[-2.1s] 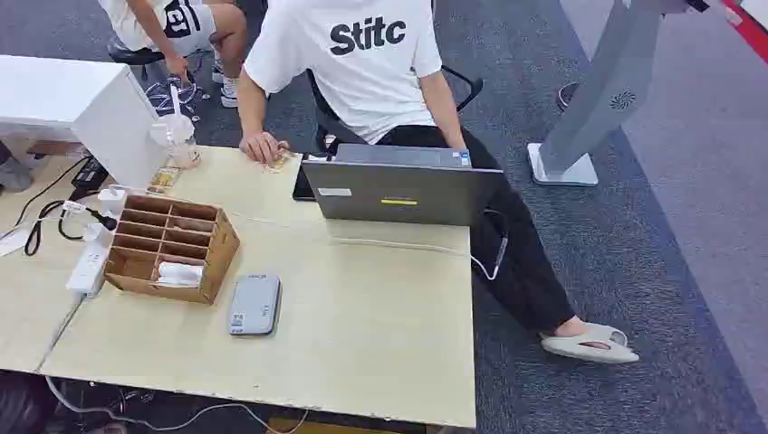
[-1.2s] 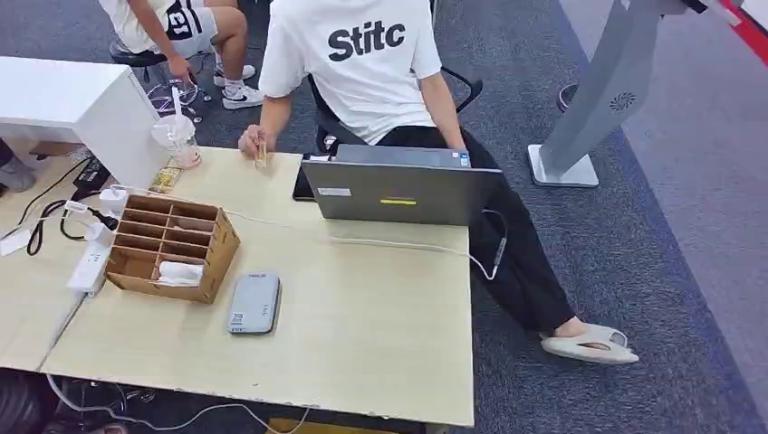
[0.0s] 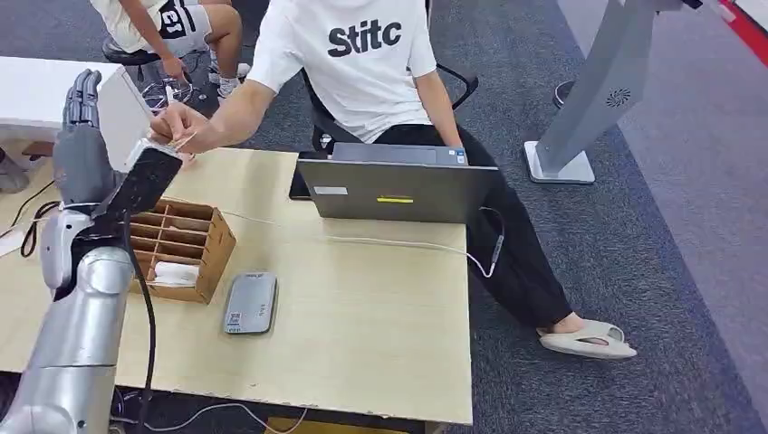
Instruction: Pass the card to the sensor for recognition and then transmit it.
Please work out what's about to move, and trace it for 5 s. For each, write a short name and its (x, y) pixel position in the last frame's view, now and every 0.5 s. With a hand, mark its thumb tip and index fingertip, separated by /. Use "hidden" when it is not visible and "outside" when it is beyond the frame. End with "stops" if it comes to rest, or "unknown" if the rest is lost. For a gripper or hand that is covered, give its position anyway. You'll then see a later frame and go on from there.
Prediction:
yellow printed card: (180, 141) (186, 152) (209, 190) (236, 234) (263, 278) (250, 272) (238, 266) (226, 260) (217, 240) (193, 210) (181, 174)
left robot hand: (127, 168)/(96, 73) (179, 161)/(170, 133) (211, 195)/(207, 180) (237, 240)/(236, 223) (263, 284)/(264, 266) (251, 278)/(251, 261) (240, 271)/(238, 255) (228, 265)/(226, 249) (217, 246)/(214, 229) (194, 216)/(192, 200) (181, 180)/(179, 164)
human hand on the right: (178, 135)/(164, 138) (202, 155)/(192, 147) (229, 177)/(221, 171) (257, 199)/(249, 198) (286, 221)/(277, 225) (286, 221)/(278, 226) (287, 222)/(279, 227) (288, 223)/(280, 228) (222, 210)/(203, 200) (183, 195)/(168, 199) (176, 167)/(170, 182)

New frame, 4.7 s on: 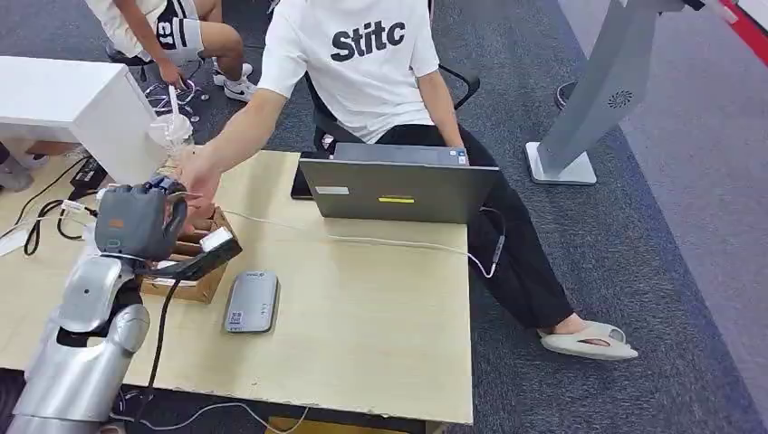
yellow printed card: (180, 195) (182, 159) (220, 174) (258, 189) (271, 198) stops
left robot hand: (181, 201)/(180, 187) (181, 165)/(178, 149) (193, 212)/(187, 173) (204, 259)/(196, 197) (166, 350)/(168, 285) (113, 344)/(110, 276) (112, 325)/(101, 255) (116, 322)/(106, 252) (122, 302)/(107, 234) (140, 295)/(126, 229) (146, 295)/(135, 231)
human hand on the right: (175, 188)/(164, 206) (176, 153)/(174, 167) (217, 172)/(214, 187) (257, 190)/(254, 207) (274, 199)/(270, 216) stops

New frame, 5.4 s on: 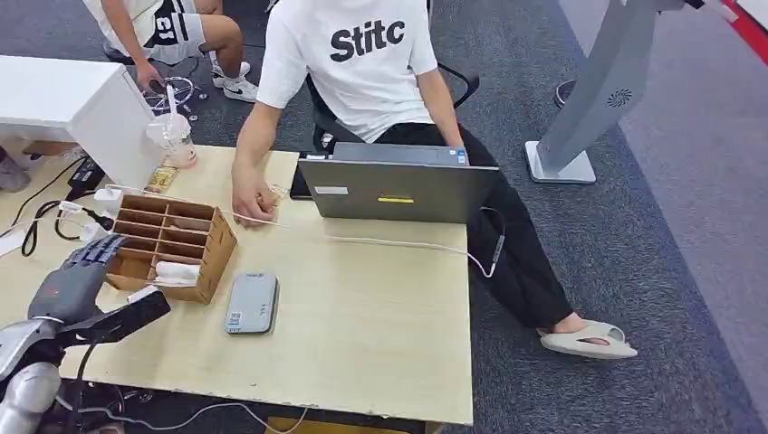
wooden slotted organizer: (169, 248) (169, 248) (169, 248) (169, 248) (169, 248) (169, 248) (169, 248) (169, 248) (169, 248) (165, 259) (162, 271)
left robot hand: (132, 300)/(125, 236) (139, 291)/(125, 228) (152, 297)/(141, 233) (158, 302)/(149, 240) (164, 297)/(152, 236) (171, 287)/(161, 228) (178, 288)/(172, 232) (180, 287)/(175, 238) (178, 284)/(173, 242) (166, 270)/(171, 251) (162, 266)/(172, 254)
human hand on the right: (272, 200)/(270, 217) (272, 200)/(270, 217) (272, 200)/(270, 217) (252, 200)/(240, 208) (223, 203)/(195, 201) (223, 208)/(196, 207) (222, 208)/(196, 207) (222, 207)/(196, 208) (221, 207)/(197, 209) (216, 211)/(191, 212) (211, 214)/(186, 218)

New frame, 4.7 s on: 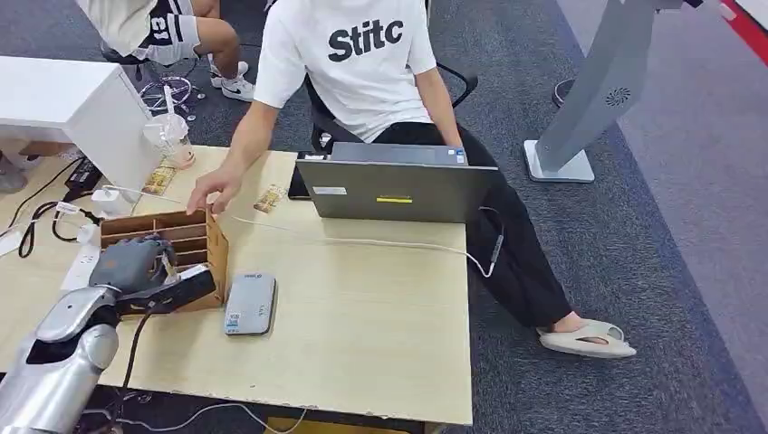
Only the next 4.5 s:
yellow printed card: (164, 265) (164, 266) (164, 265) (164, 259) (163, 233) (117, 172) (99, 112) (139, 74) (133, 71) (121, 90)
left robot hand: (163, 266)/(172, 253) (161, 266)/(172, 254) (161, 265)/(171, 253) (160, 258)/(171, 246) (155, 227)/(171, 220) (106, 166)/(127, 160) (90, 111)/(112, 101) (134, 78)/(151, 60) (125, 78)/(145, 58) (114, 94)/(126, 67)
human hand on the right: (214, 212)/(188, 213) (209, 216)/(184, 221) (208, 214)/(183, 221) (208, 213)/(182, 220) (209, 213)/(182, 219) (157, 161)/(140, 180) (131, 133)/(130, 167) (157, 123)/(162, 161) (149, 82)/(154, 114) (127, 86)/(135, 123)

